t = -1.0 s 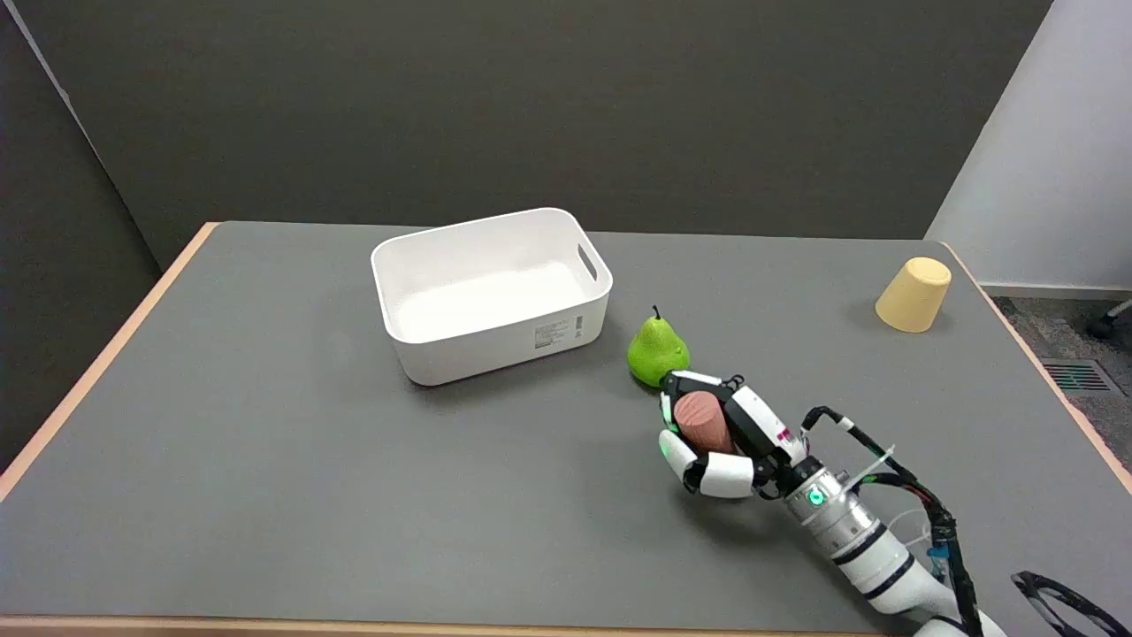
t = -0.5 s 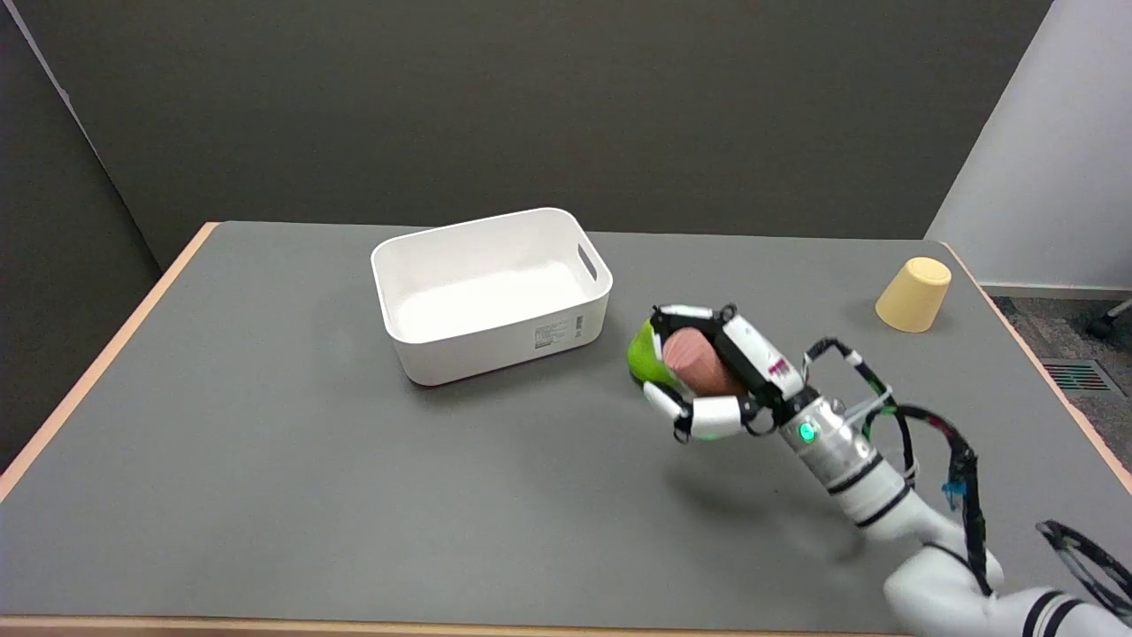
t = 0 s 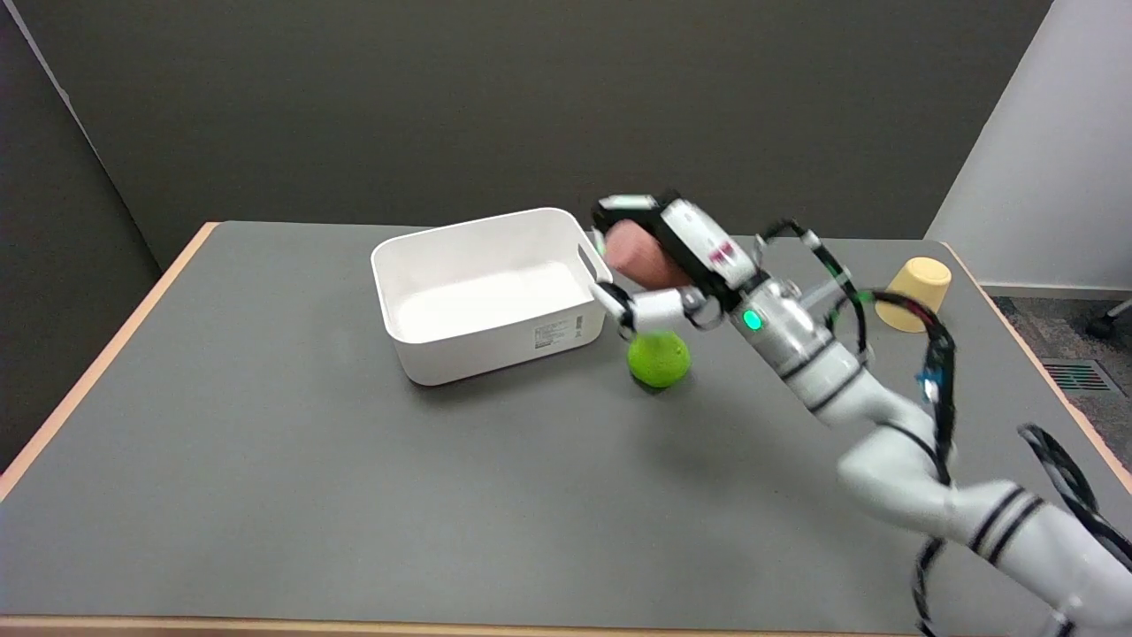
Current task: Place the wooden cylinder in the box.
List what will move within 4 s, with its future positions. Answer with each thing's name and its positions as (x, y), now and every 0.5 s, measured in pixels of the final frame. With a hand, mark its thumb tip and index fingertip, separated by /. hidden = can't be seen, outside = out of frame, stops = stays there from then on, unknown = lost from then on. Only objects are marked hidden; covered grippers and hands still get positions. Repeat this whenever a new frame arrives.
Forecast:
reddish wooden cylinder: (646, 258) (561, 187) (527, 186) (555, 223) (551, 232) (525, 223) (503, 219) (514, 245) (540, 303)
five-fingered robot hand: (598, 287)/(600, 241) (520, 220)/(518, 174) (489, 214)/(486, 169) (521, 238)/(519, 200) (518, 243)/(515, 209) (492, 236)/(486, 203) (469, 233)/(463, 201) (468, 245)/(467, 205) (449, 248)/(460, 180)

